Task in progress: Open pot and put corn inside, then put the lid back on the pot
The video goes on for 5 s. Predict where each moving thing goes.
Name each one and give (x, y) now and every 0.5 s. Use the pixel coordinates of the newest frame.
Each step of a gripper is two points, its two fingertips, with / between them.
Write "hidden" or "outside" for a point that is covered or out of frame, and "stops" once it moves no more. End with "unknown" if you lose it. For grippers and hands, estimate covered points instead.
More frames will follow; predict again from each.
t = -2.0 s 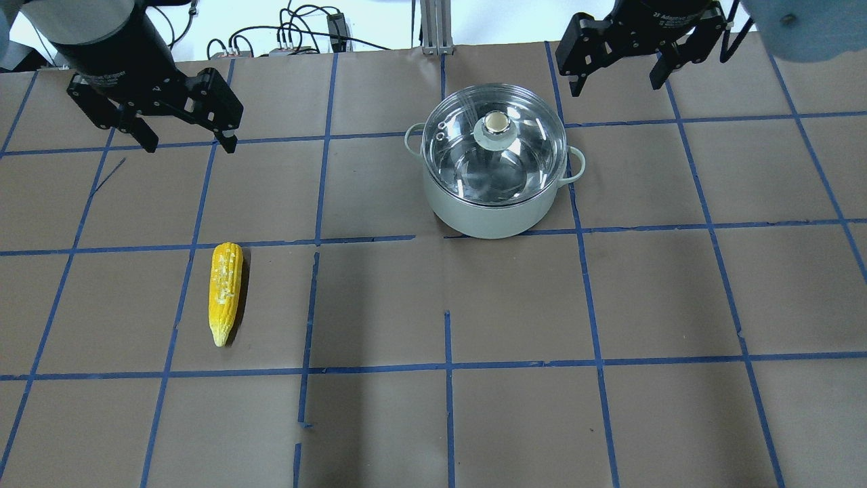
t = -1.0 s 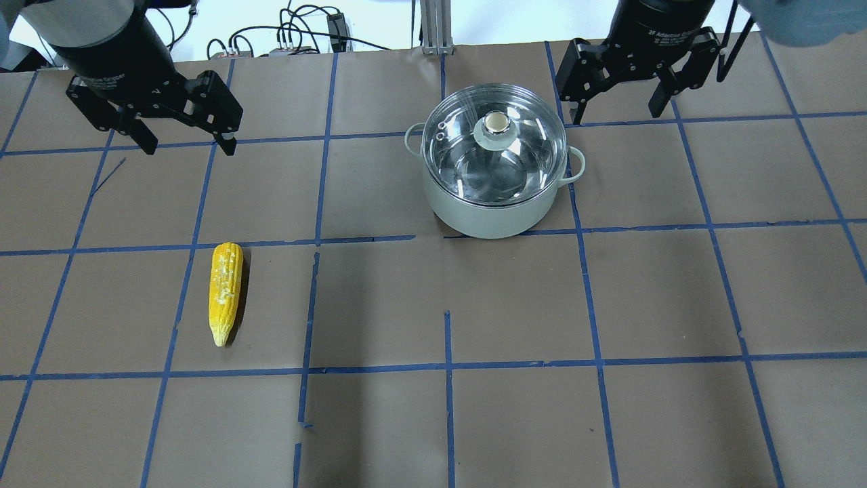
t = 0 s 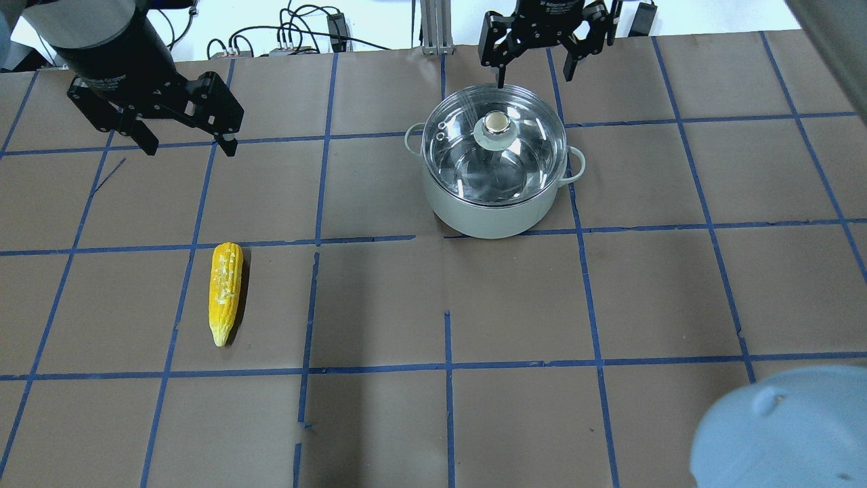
glass pot lid: (494, 144) (494, 144) (494, 144) (494, 144) (494, 144) (494, 144) (494, 144) (496, 144) (505, 144) (520, 116) (535, 89)
robot's right gripper: (498, 92)/(560, 88) (476, 99)/(531, 96) (474, 110)/(527, 107) (475, 119)/(526, 116) (467, 123)/(518, 119) (471, 130)/(522, 124) (477, 136)/(528, 130) (477, 138)/(527, 132) (484, 137)/(518, 133) (487, 132)/(516, 129) (506, 87)/(538, 84)

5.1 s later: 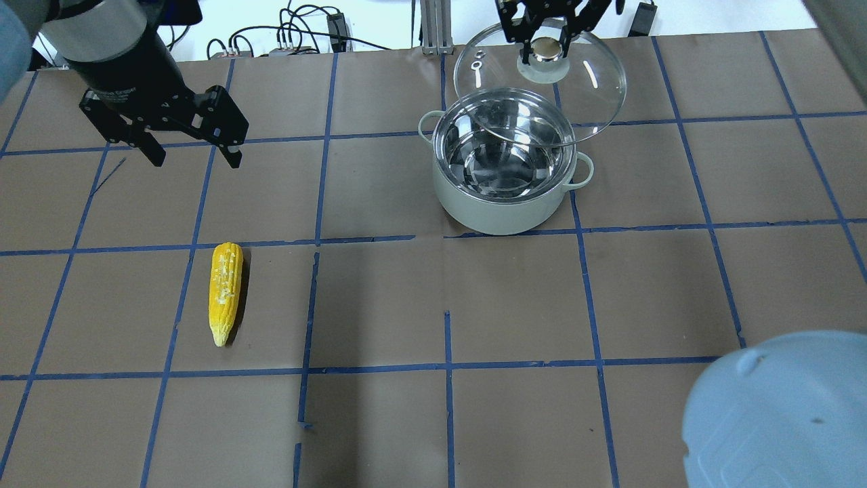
glass pot lid: (539, 81) (661, 29) (727, 20) (747, 25) (746, 27) (739, 28) (736, 29) (735, 30) (734, 31) (724, 31) (675, 33)
yellow corn cob: (225, 293) (225, 293) (225, 293) (225, 293) (228, 279) (260, 233) (340, 163) (435, 132) (487, 138) (488, 157) (489, 159)
robot's left gripper: (156, 159)/(227, 161) (165, 224)/(222, 224) (188, 271)/(238, 273) (196, 283)/(240, 286) (208, 277)/(229, 279) (233, 229)/(254, 232) (326, 147)/(344, 147) (431, 114)/(445, 113) (475, 125)/(489, 124) (459, 129)/(505, 124) (380, 107)/(434, 106)
robot's right gripper: (526, 66)/(560, 63) (651, 4)/(687, 2) outside/(769, 3) (738, 16)/(772, 18) (735, 18)/(769, 19) (726, 19)/(760, 20) (725, 20)/(759, 21) (724, 21)/(758, 22) (722, 24)/(755, 25) (719, 22)/(752, 23) (661, 23)/(693, 23)

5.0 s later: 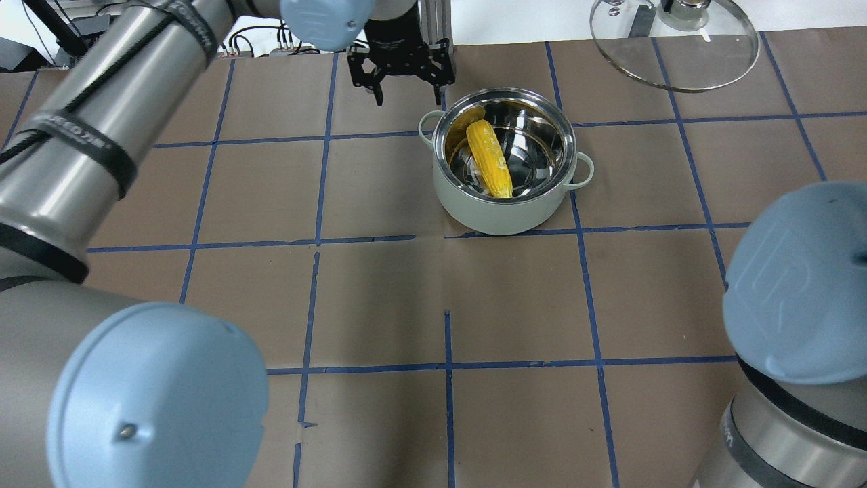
glass pot lid: (675, 33) (576, 52) (548, 75) (526, 98) (504, 121) (504, 133) (506, 137) stops
robot's left gripper: (380, 107)/(434, 106) (239, 141)/(300, 143) (158, 167)/(233, 171) (170, 149)/(243, 154) stops
robot's right gripper: (661, 23)/(693, 23) (562, 41)/(593, 40) (514, 67)/(544, 66) (503, 92)/(532, 91) (487, 108)/(517, 108) (486, 121)/(514, 122) (488, 127)/(517, 127) stops

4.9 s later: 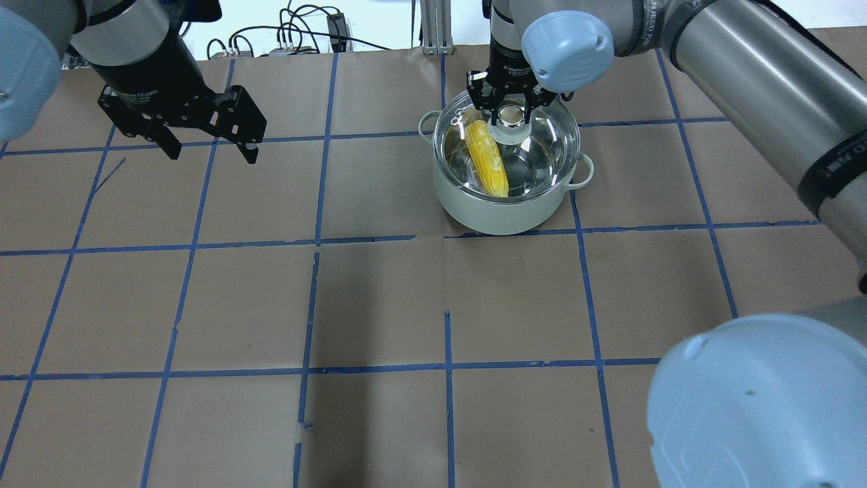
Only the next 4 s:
robot's right gripper: (490, 131)/(519, 131) (490, 131)/(519, 131) (484, 129)/(524, 129) (500, 115)/(543, 113) (556, 89)/(607, 84) (585, 117)/(650, 112) (596, 162)/(667, 157) (607, 169)/(681, 163) (611, 167)/(686, 161)

